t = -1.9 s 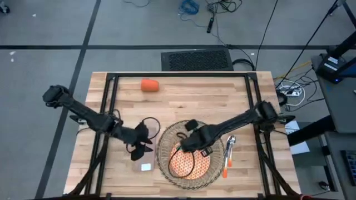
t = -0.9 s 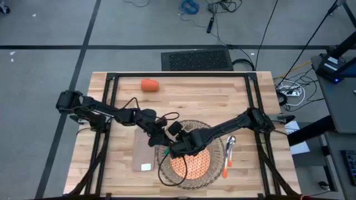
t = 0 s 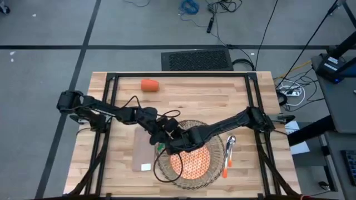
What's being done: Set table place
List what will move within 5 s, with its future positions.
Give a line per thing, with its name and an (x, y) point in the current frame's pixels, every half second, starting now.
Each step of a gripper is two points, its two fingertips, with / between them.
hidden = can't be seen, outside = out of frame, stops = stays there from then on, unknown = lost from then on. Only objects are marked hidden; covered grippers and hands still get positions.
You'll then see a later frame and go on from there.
gold fork with green handle: (170, 138) (169, 136) (166, 133) (157, 131) (149, 131) (144, 132) (144, 135) (144, 138) (145, 141) (144, 144) (145, 144)
left gripper: (167, 142)/(169, 139) (166, 140)/(167, 138) (167, 137)/(167, 136) (161, 133)/(161, 132) (154, 132)/(154, 130) (149, 133)/(148, 131) (148, 136)/(148, 135) (148, 140)/(148, 138) (147, 143)/(147, 142) (149, 148)/(149, 147) (150, 148)/(150, 147)
right gripper: (173, 137)/(172, 136) (173, 136)/(172, 133) (173, 135)/(171, 131) (171, 134)/(168, 127) (166, 133)/(162, 124) (161, 132)/(157, 123) (159, 133)/(156, 125) (158, 134)/(154, 126) (157, 134)/(153, 128) (155, 134)/(151, 129) (156, 137)/(152, 132)

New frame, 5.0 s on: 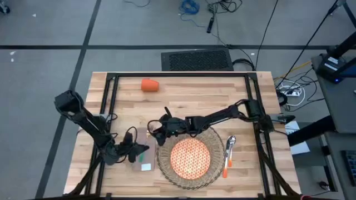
left gripper: (150, 148)/(150, 147) (150, 148)/(150, 147) (150, 148)/(150, 147) (150, 148)/(150, 147) (151, 151)/(150, 149) (146, 149)/(146, 148) (144, 150)/(144, 149) (143, 151)/(142, 149) (142, 152)/(141, 149) stops
right gripper: (156, 137)/(152, 132) (157, 137)/(155, 131) (158, 137)/(156, 133) (155, 137)/(154, 134) (152, 139)/(152, 137) (154, 139)/(153, 137) (155, 142)/(154, 140) (156, 146)/(155, 143) (155, 145)/(154, 142) (152, 139)/(151, 137) (150, 136)/(148, 134)

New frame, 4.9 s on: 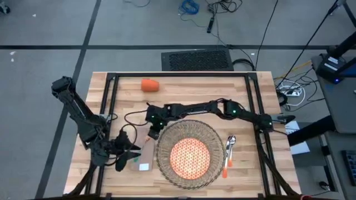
left gripper: (142, 154)/(141, 148) (140, 157)/(140, 151) (140, 156)/(140, 150) (140, 156)/(140, 150) (140, 156)/(140, 149) (141, 150)/(139, 144) (141, 139)/(139, 133) (137, 119)/(133, 115) (134, 115)/(131, 111) (137, 105)/(134, 102) (141, 96)/(138, 93)
right gripper: (150, 136)/(149, 134) (149, 136)/(148, 134) (149, 135)/(147, 134) (149, 134)/(146, 132) (149, 131)/(146, 129) (152, 123)/(149, 118) (158, 110)/(156, 104) (157, 135)/(155, 129) (164, 165)/(161, 159) (165, 170)/(162, 164) (167, 175)/(164, 169)

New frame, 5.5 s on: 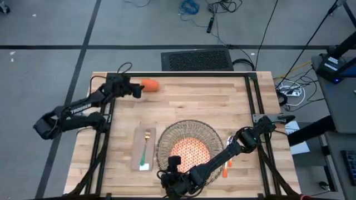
orange cup: (150, 85) (150, 85) (150, 85) (159, 91) (168, 96) hidden hidden hidden hidden hidden hidden
left gripper: (145, 87)/(141, 84) (147, 87)/(144, 84) (152, 88)/(149, 85) (160, 94)/(158, 90) (169, 100)/(167, 95) (176, 104)/(175, 98) (183, 106)/(182, 101) (189, 109)/(189, 104) (192, 110)/(192, 106) stops
right gripper: (169, 180)/(165, 174) (169, 181)/(166, 176) (169, 181)/(166, 176) (181, 171)/(181, 165) (194, 161)/(195, 154) (203, 149)/(205, 141) (209, 134)/(211, 126) (216, 120)/(216, 112) (213, 116)/(214, 107) (210, 117)/(211, 109) (210, 117)/(211, 109)

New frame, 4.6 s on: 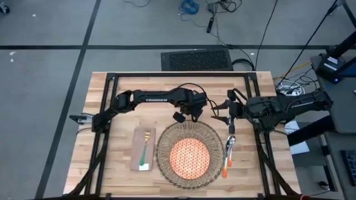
orange cup: hidden hidden hidden (194, 105) (194, 105) hidden (194, 105) (196, 105) (202, 107) (213, 113) (218, 117)
left gripper: (192, 110)/(192, 106) (192, 112)/(192, 105) (186, 110)/(188, 102) (167, 103)/(169, 95) (144, 100)/(146, 93) (137, 108)/(139, 102) (140, 110)/(139, 104) (142, 112)/(140, 106) (142, 114)/(140, 108) (143, 117)/(142, 111) (144, 118)/(143, 113)
right gripper: (210, 117)/(211, 109) (210, 117)/(211, 109) (210, 118)/(211, 110) (205, 116)/(206, 107) (195, 113)/(196, 102) (190, 113)/(191, 103) (192, 111)/(192, 105) (195, 110)/(195, 106) (201, 112)/(200, 108) (211, 118)/(211, 114) (217, 122)/(216, 118)

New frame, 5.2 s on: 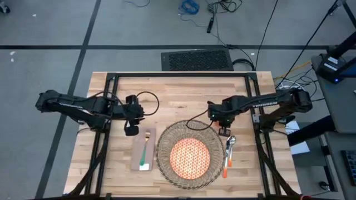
left gripper: (145, 118)/(144, 113) (146, 120)/(144, 114) (147, 119)/(145, 114) (144, 114)/(143, 108) (131, 103)/(129, 97) (138, 111)/(137, 106) (142, 119)/(142, 113) (144, 118)/(143, 113) (144, 115)/(143, 110) stops
right gripper: (219, 123)/(218, 119) (219, 124)/(218, 119) (220, 124)/(219, 117) (221, 119)/(220, 111) (228, 113)/(228, 109) (225, 119)/(226, 115) (223, 126)/(223, 123) (222, 126)/(222, 123) (221, 124)/(222, 120) stops

